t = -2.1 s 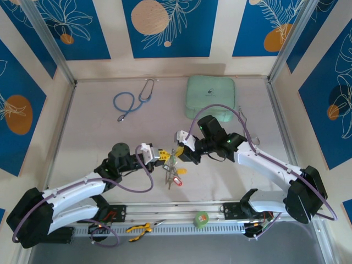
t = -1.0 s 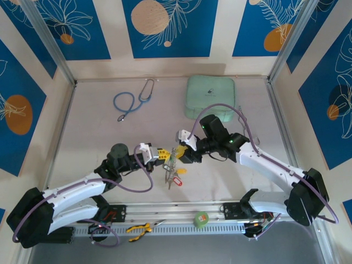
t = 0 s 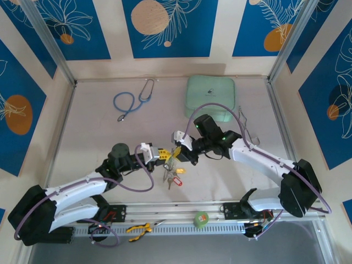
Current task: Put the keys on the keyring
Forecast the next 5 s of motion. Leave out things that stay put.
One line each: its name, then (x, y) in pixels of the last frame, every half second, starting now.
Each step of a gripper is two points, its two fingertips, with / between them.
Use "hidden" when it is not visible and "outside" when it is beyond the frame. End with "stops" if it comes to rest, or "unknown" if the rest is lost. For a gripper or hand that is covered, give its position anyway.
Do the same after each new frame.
robot's right gripper: (174, 157)/(174, 156) (174, 157)/(174, 152) (175, 157)/(175, 152) (181, 161)/(182, 154) (174, 163)/(175, 156) (173, 162)/(174, 156) (174, 159)/(174, 159) (177, 156)/(177, 156) (176, 159)/(176, 159) (174, 157)/(174, 157) (178, 155)/(178, 155)

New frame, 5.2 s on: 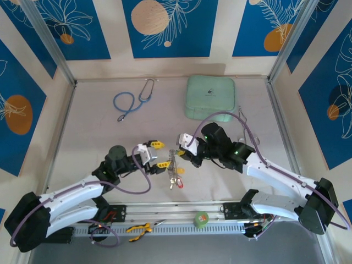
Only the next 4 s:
metal keyring plate with tagged keys: (173, 167) (160, 161) (158, 158) (164, 158) (171, 161) stops
key with green tag: (179, 153) (155, 145) (170, 148) (186, 154) (197, 162) (201, 164) stops
robot's left gripper: (165, 146)/(170, 161) (109, 123)/(129, 129) (105, 122)/(125, 123) (117, 125)/(137, 128) (119, 124)/(139, 126) (103, 123)/(124, 122) (97, 129)/(118, 129) (101, 128)/(121, 129) (102, 126)/(122, 127)
robot's right gripper: (179, 152)/(179, 152) (155, 144)/(155, 144) (157, 141)/(157, 141) (190, 151)/(190, 151) (205, 166)/(205, 161) (215, 128)/(221, 124) (225, 127)/(231, 126) (227, 122)/(234, 122) (227, 123)/(234, 122)

